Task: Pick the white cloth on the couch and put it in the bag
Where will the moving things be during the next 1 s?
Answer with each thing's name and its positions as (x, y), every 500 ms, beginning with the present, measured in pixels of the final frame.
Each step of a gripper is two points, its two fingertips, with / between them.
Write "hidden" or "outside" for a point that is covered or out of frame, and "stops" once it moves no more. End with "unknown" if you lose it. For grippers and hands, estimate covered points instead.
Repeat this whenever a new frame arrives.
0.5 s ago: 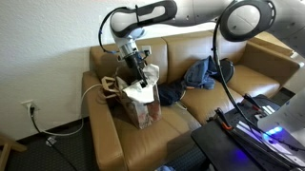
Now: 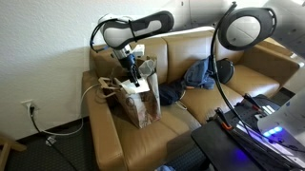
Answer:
white cloth: (141, 82) (139, 81) (133, 81)
gripper: (139, 79)/(139, 86) (138, 77)/(136, 86) (128, 66)/(126, 76)

